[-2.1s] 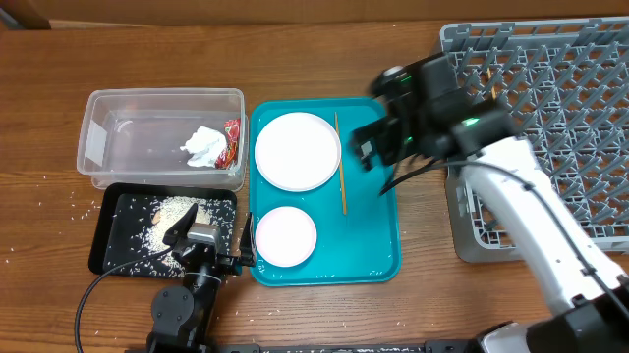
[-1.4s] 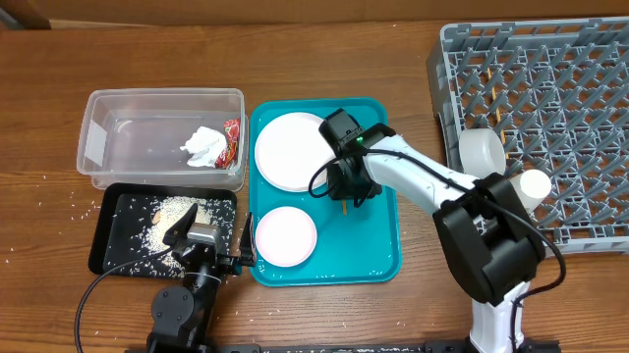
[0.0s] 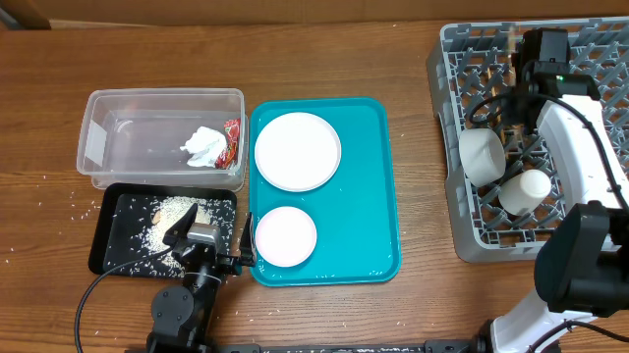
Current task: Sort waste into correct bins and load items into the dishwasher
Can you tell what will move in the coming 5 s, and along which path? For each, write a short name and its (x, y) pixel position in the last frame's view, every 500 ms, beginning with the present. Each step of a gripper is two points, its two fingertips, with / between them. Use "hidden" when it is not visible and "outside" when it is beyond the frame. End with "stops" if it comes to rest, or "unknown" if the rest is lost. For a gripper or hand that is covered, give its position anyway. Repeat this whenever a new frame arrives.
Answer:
wooden chopstick: (513, 73) (513, 93) (513, 114) (513, 118) (513, 118) (513, 118) hidden (513, 118) stops
small pink bowl: (286, 236) (286, 236) (286, 236) (287, 236) (322, 189) (358, 141) (544, 47) (513, 67) (491, 85) (475, 103) (472, 107)
robot's right gripper: (519, 109)/(549, 106) (400, 123)/(448, 114) (303, 206)/(330, 202) (318, 233)/(329, 233) (320, 236)/(325, 236) (414, 131)/(414, 132) (554, 59)/(555, 59) (527, 77)/(527, 77) (484, 98)/(504, 91) (364, 128)/(395, 118) (324, 162)/(345, 164)

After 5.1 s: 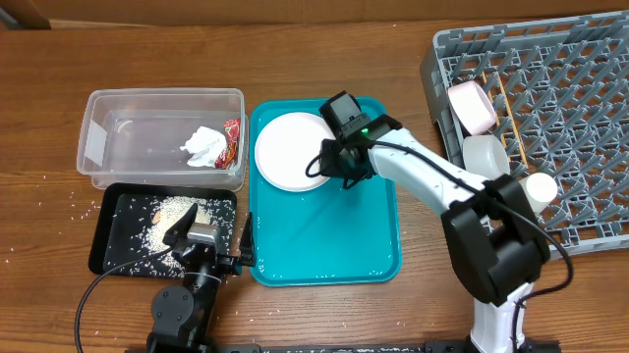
large pale pink plate: (298, 151) (307, 165) (494, 33) (517, 74) (539, 114) (544, 123) stops
robot's right gripper: (327, 168)/(343, 170) (357, 169)/(357, 169) (543, 74)/(543, 74) (592, 95)/(592, 96) (563, 97)/(569, 97) (473, 100)/(491, 97) (401, 139)/(464, 133) (423, 172)/(487, 160) (480, 170)/(547, 168) (452, 202)/(506, 196) (441, 200)/(491, 193)

